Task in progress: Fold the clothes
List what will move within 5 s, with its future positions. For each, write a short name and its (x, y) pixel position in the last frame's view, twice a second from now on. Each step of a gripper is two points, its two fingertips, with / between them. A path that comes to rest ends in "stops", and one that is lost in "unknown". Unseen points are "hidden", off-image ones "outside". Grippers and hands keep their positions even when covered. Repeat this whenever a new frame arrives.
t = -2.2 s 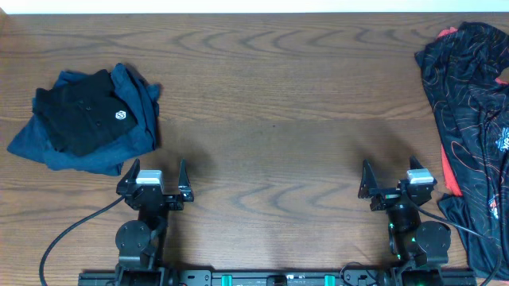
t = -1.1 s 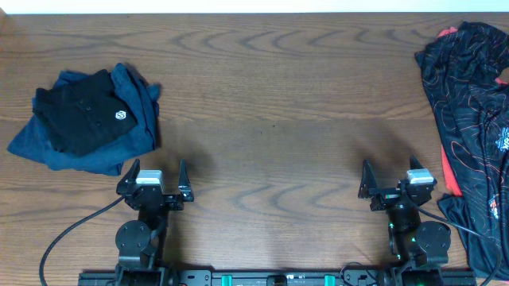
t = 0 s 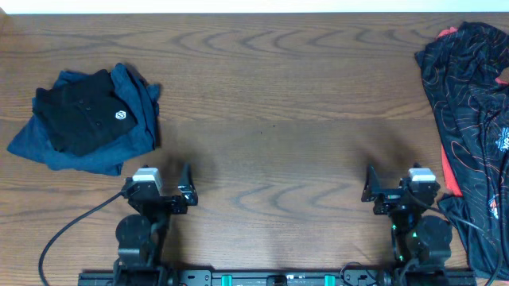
black patterned jersey: (476, 131) (476, 131) (476, 131) (476, 131) (476, 131) (472, 124) (448, 113) (419, 111) (410, 111) stops
robot's left gripper: (149, 166)/(188, 165) (154, 175)/(193, 171) (158, 185)/(196, 179) (158, 184)/(196, 178) (158, 182)/(196, 176) (158, 181)/(196, 175) (158, 179)/(196, 173) (158, 177)/(196, 171) (162, 174)/(199, 168) (217, 151)/(250, 149) (268, 149)/(295, 146)
robot's right gripper: (371, 165)/(413, 165) (376, 172)/(418, 178) (420, 182)/(455, 207) (444, 198)/(465, 219) (450, 206)/(457, 214) (445, 204)/(445, 204) (361, 144)/(361, 144) (276, 116)/(280, 115) (312, 107)/(338, 106) (374, 140)/(406, 147) (374, 144)/(407, 151)

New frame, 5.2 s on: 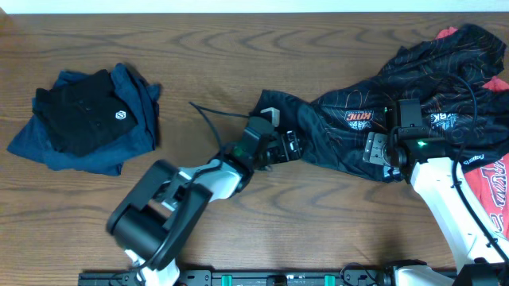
black patterned jersey: (410, 111) (410, 111) (404, 111) (365, 110) (348, 110) (348, 110) (339, 113) (305, 124) (298, 126) stops
robot's left gripper: (283, 144)/(308, 141) (297, 146)/(298, 145) (268, 139)/(269, 139) (166, 99)/(183, 92) (228, 157)/(256, 150) (242, 152)/(265, 142) (253, 158)/(254, 158) (152, 135)/(173, 120) (210, 187)/(239, 172) (253, 200)/(278, 185) (281, 192)/(300, 177)

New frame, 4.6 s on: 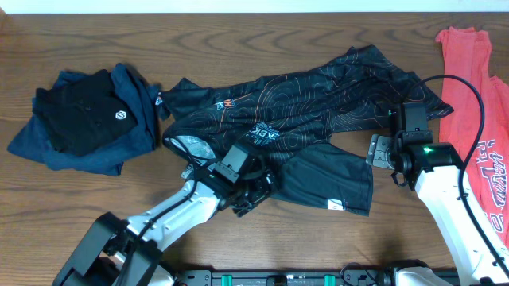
black patterned jersey: (298, 126) (298, 126) (298, 126) (295, 129) (287, 138) stops
robot's left gripper: (258, 202)/(282, 187) (281, 192)/(299, 177) (281, 183)/(298, 169) (279, 174)/(280, 174) (213, 201)/(214, 201) (194, 191)/(194, 191) stops
robot's right gripper: (378, 149)/(411, 156) (378, 149)/(411, 156) (378, 149)/(411, 156) (378, 151)/(411, 158) (384, 146)/(416, 154) (391, 157)/(421, 168) (400, 161)/(426, 174) (401, 160)/(418, 169) (407, 164)/(414, 168) (414, 161)/(429, 170) (410, 167)/(426, 177)

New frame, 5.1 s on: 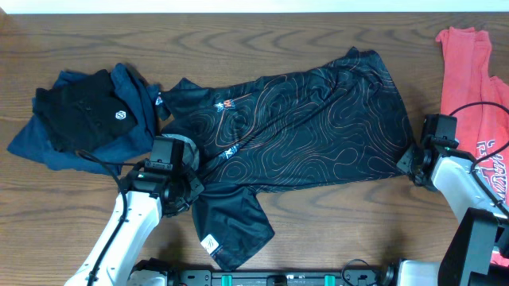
black patterned jersey: (285, 141) (285, 141) (285, 141) (286, 144) (294, 134) (298, 127) (301, 119) (299, 68) (318, 14) (315, 92) (309, 119)
robot's left gripper: (194, 193)/(195, 192) (194, 193)/(195, 192) (194, 193)/(195, 192) (193, 185)/(194, 185) (175, 152)/(176, 151) (143, 98)/(144, 98) (178, 63)/(179, 63) outside outside (212, 132)/(213, 132) (202, 197)/(203, 197)
robot's right gripper: (410, 165)/(425, 175) (406, 163)/(423, 175) (413, 162)/(413, 162) (421, 170)/(421, 170) (455, 151)/(455, 151) outside (485, 76)/(485, 76) outside outside (454, 131)/(454, 131) (437, 174)/(437, 174)

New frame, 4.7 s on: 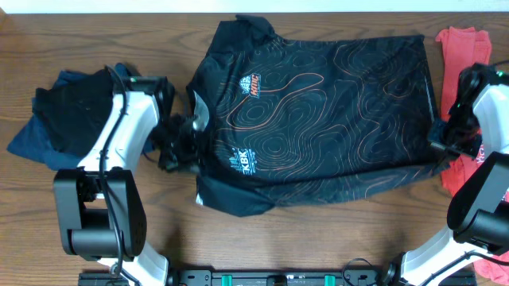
robot's left gripper: (206, 172)/(207, 172) (198, 197)/(198, 197) (190, 193)/(191, 193) (191, 186)/(192, 186) (194, 148)/(195, 148) (198, 131)/(198, 131) (200, 125)/(201, 125) (197, 123)/(213, 119) (230, 147)/(246, 147) (241, 164)/(257, 166) (243, 168)/(260, 173)
robot's right gripper: (440, 161)/(440, 161) (438, 175)/(438, 175) (439, 187)/(439, 187) (445, 179)/(445, 179) (447, 152)/(447, 152) (437, 145)/(438, 145) (435, 140)/(435, 140) (428, 138)/(439, 145) (423, 152)/(431, 158) (418, 160)/(426, 165) (418, 160)/(426, 166)

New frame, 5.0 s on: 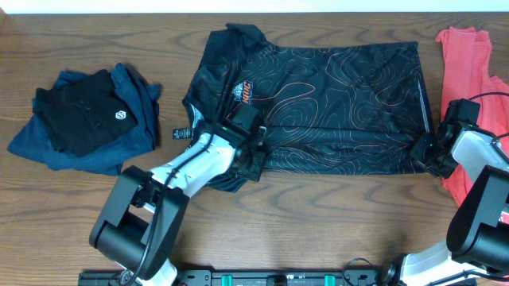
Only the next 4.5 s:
robot's left gripper: (243, 168)/(260, 173) (248, 165)/(249, 165) (243, 135)/(244, 135) (243, 117)/(247, 118) (246, 104)/(254, 106) (216, 129)/(232, 134) (198, 144)/(199, 144) (177, 154)/(178, 154) (163, 160)/(164, 159) (185, 140)/(192, 139)

